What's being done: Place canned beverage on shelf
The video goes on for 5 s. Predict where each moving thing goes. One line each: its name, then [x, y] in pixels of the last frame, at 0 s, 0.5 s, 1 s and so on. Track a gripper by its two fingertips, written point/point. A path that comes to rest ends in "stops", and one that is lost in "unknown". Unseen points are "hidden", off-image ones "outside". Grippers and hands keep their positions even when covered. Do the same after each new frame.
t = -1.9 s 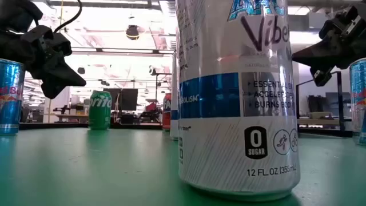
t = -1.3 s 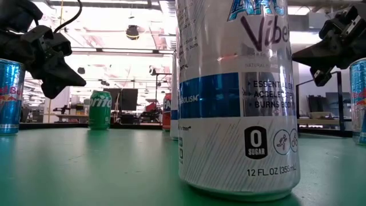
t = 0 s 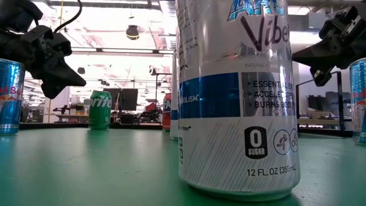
robot's left gripper: [84, 84]/[84, 84] [84, 84]/[84, 84] [91, 76]/[91, 76] [98, 47]/[98, 47] [107, 31]/[107, 31] [131, 27]/[131, 27] [128, 60]/[129, 60] [153, 76]/[160, 70] [175, 80]/[180, 76] [177, 89]/[178, 87] [176, 106]/[178, 103]
robot's right gripper: [291, 65]/[290, 66] [291, 65]/[290, 66] [289, 66]/[288, 67] [286, 34]/[286, 36] [273, 10]/[273, 13] outside outside outside outside [216, 0]/[216, 2] [215, 2]/[216, 4]

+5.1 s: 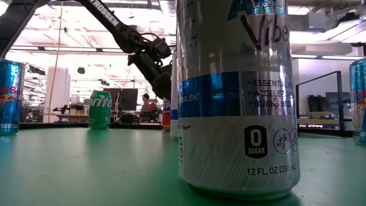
red soda can: [173, 112] [169, 106] [171, 74] hidden hidden hidden hidden hidden hidden hidden hidden
robot's left gripper: [176, 105]/[178, 103] [174, 105]/[176, 103] [169, 62]/[173, 62] [186, 34]/[191, 31] [218, 52]/[223, 48] [225, 81]/[230, 78] [222, 85]/[227, 82] [221, 88]/[226, 85] [221, 88]/[230, 83] [222, 60]/[230, 52] [188, 12]/[190, 6]
robot's right gripper: [215, 2]/[216, 4] [216, 5]/[216, 6] [216, 5]/[216, 6] [217, 2]/[218, 4] [237, 2]/[237, 4] [247, 37]/[247, 37] [246, 55]/[246, 55] [242, 55]/[242, 56] [242, 55]/[242, 55] [243, 53]/[243, 54] [227, 80]/[227, 80]

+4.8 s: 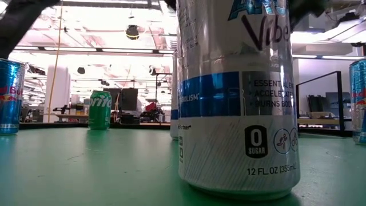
robot's left gripper: [203, 30]/[209, 22] [167, 4]/[167, 4] [149, 11]/[149, 11] [148, 10]/[148, 10] [148, 11]/[148, 11] [147, 12]/[147, 12] [147, 13]/[147, 13] [146, 14]/[146, 14] [147, 14]/[147, 14] [147, 12]/[147, 12] [149, 10]/[149, 10]
robot's right gripper: [233, 68]/[233, 68] [219, 89]/[219, 89] [219, 97]/[219, 97] [216, 92]/[216, 92] [219, 94]/[219, 94] [222, 96]/[222, 96] [212, 97]/[212, 97] [209, 93]/[209, 93] [209, 92]/[209, 92] [228, 65]/[228, 65] outside

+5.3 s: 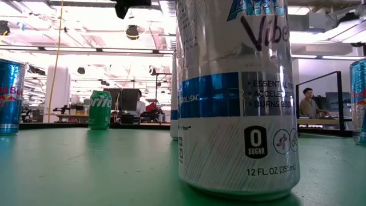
robot's left gripper: [151, 2]/[151, 2] outside outside outside outside outside outside outside outside outside outside
robot's right gripper: outside outside outside outside outside outside outside outside outside [256, 17]/[275, 35] [241, 65]/[250, 70]

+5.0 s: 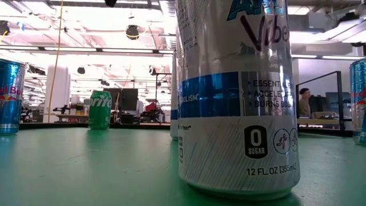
robot's right gripper: [240, 63]/[250, 68] [245, 88]/[251, 90] [241, 85]/[251, 90] [248, 63]/[259, 70] [259, 74]/[269, 79] [264, 87]/[264, 87] [255, 90]/[255, 90] [244, 97]/[244, 97] [248, 95]/[248, 95] [235, 98]/[235, 98] [242, 95]/[242, 95]

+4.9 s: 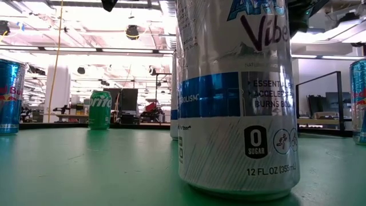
robot's left gripper: outside outside outside outside outside outside outside outside outside [136, 6]/[136, 6] [100, 37]/[100, 37]
robot's right gripper: [242, 95]/[242, 95] [237, 93]/[237, 93] [234, 91]/[234, 91] [231, 88]/[231, 88] [233, 91]/[234, 91] [229, 87]/[229, 87] [226, 84]/[226, 84] [228, 86]/[228, 86] [225, 91]/[225, 91] [223, 74]/[223, 74] [213, 35]/[213, 35]

